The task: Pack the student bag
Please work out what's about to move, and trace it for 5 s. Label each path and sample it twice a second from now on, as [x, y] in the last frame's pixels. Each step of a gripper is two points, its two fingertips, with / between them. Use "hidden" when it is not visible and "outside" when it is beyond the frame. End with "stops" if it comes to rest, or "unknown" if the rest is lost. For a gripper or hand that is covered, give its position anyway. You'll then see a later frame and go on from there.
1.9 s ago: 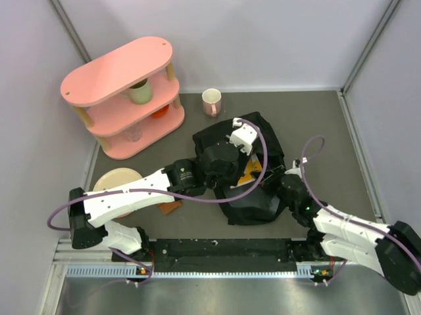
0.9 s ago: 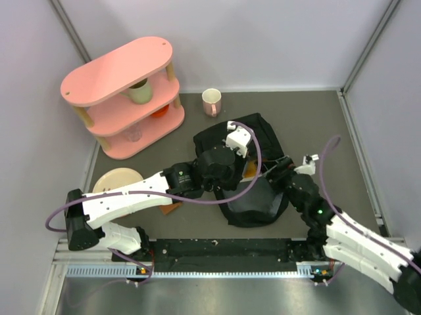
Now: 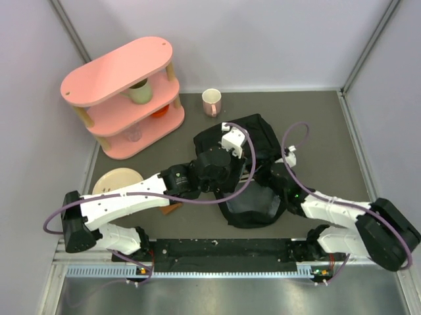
robot's left gripper: [245, 158]/[245, 158] [235, 158]/[235, 158] [213, 154]/[236, 165] [184, 171]/[206, 170] [195, 182]/[216, 180] [202, 183]/[222, 182] [205, 184]/[225, 183] [207, 182]/[226, 182] [207, 180]/[226, 181] [206, 178]/[225, 179] [205, 177]/[224, 177]
robot's right gripper: [247, 166]/[250, 168] [260, 172]/[268, 181] [289, 171]/[299, 181] [261, 177]/[274, 182] [250, 205]/[261, 213] [246, 215]/[258, 222] [262, 192]/[276, 203] [270, 178]/[287, 188] [280, 168]/[299, 175] [285, 163]/[305, 165] [268, 183]/[283, 188]

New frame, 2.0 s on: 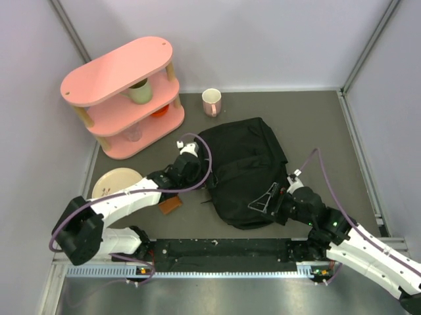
black backpack: [246, 171] [246, 170] [246, 169] [246, 168] [246, 167] [246, 166] [246, 165] [246, 164] stops
robot's left gripper: [196, 182]/[216, 180] [202, 183]/[222, 182] [205, 184]/[225, 183] [207, 182]/[226, 182] [207, 180]/[226, 181] [205, 178]/[225, 179] [205, 177]/[224, 177] [209, 179]/[227, 177] [213, 177]/[229, 176] [216, 179]/[228, 178] [215, 183]/[227, 182]
robot's right gripper: [249, 206]/[261, 213] [246, 215]/[259, 222] [262, 192]/[277, 203] [271, 177]/[288, 187] [281, 167]/[301, 174] [285, 163]/[306, 165] [268, 185]/[282, 190] [242, 209]/[259, 215] [235, 199]/[244, 207] [233, 199]/[239, 206] [234, 199]/[236, 201]

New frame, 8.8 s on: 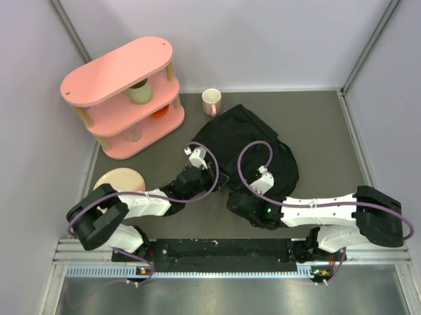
black backpack: [245, 153] [244, 154] [240, 155] [239, 156] [244, 158] [252, 160] stops
robot's left gripper: [228, 178]/[228, 178] [225, 178]/[226, 178] [219, 180]/[219, 180] [210, 181]/[225, 180] [207, 190]/[225, 188] [225, 170]/[244, 174] [207, 191]/[225, 194] [215, 192]/[232, 191] [234, 190]/[239, 189] [240, 187]/[240, 187] [241, 187]/[241, 187]
robot's right gripper: [231, 193]/[235, 195] [232, 194]/[232, 194] [247, 207]/[247, 207] [246, 209]/[246, 209] [245, 208]/[245, 208] [240, 214]/[240, 214] [233, 208]/[249, 208] [276, 192]/[291, 200] [260, 204]/[273, 210] [234, 218]/[250, 220] [234, 210]/[244, 214]

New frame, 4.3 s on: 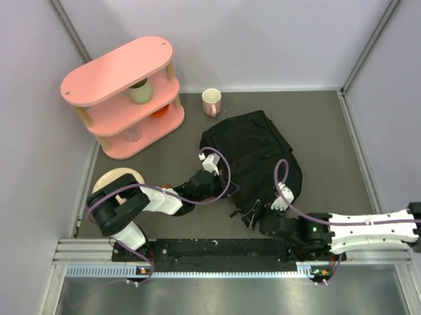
black backpack: [253, 162] [254, 162] [254, 162] [254, 162] [254, 162] [254, 162] [253, 162] [249, 164] [246, 166] [242, 169] [243, 170]
robot's left gripper: [238, 188]/[238, 188] [240, 187]/[240, 187] [241, 187]/[241, 187] [240, 187]/[240, 187] [239, 188]/[239, 188] [239, 188]/[240, 188] [239, 188]/[239, 188] [233, 188]/[233, 188] [225, 190]/[225, 190] [216, 187]/[216, 187] [218, 189]/[218, 189]
robot's right gripper: [243, 218]/[258, 220] [233, 211]/[245, 215] [235, 211]/[243, 214] [237, 206]/[244, 210] [235, 207]/[244, 210] [239, 205]/[248, 207] [248, 204]/[248, 204] [246, 208]/[246, 208] [244, 218]/[244, 218] [247, 225]/[252, 224] [218, 227]/[234, 224]

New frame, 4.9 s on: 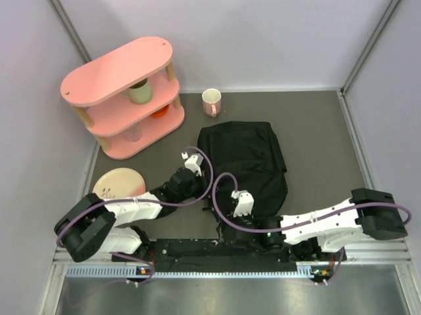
black backpack: [243, 171] [244, 169] [247, 164] [250, 159] stops
robot's left gripper: [218, 189]/[218, 189] [223, 192]/[223, 192] [239, 187]/[239, 187] stops
robot's right gripper: [218, 227]/[234, 224] [233, 213]/[248, 218] [257, 194]/[271, 201] [252, 201]/[265, 207] [241, 202]/[251, 211] [242, 199]/[246, 206] [241, 197]/[245, 205] [243, 199]/[243, 199] [242, 199]/[243, 201] [240, 201]/[241, 201] [239, 202]/[240, 202]

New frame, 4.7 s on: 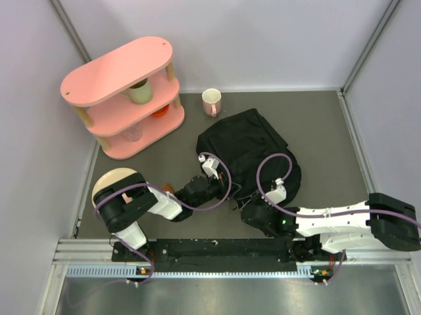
black backpack: [249, 157] [249, 158] [249, 158] [247, 161] [245, 164] stops
robot's left gripper: [240, 187]/[240, 187] [240, 187]/[240, 187] [237, 186]/[237, 186] [233, 188]/[234, 188] [224, 187]/[224, 187] [221, 186]/[222, 186] stops
robot's right gripper: [238, 200]/[240, 202] [239, 202]/[239, 202] [243, 209]/[243, 209] [248, 214]/[248, 214] [251, 216]/[251, 216] [251, 217]/[254, 217] [242, 219]/[251, 217] [234, 220]/[241, 217] [229, 219]/[235, 218] [232, 213]/[239, 213] [234, 216]/[238, 216]

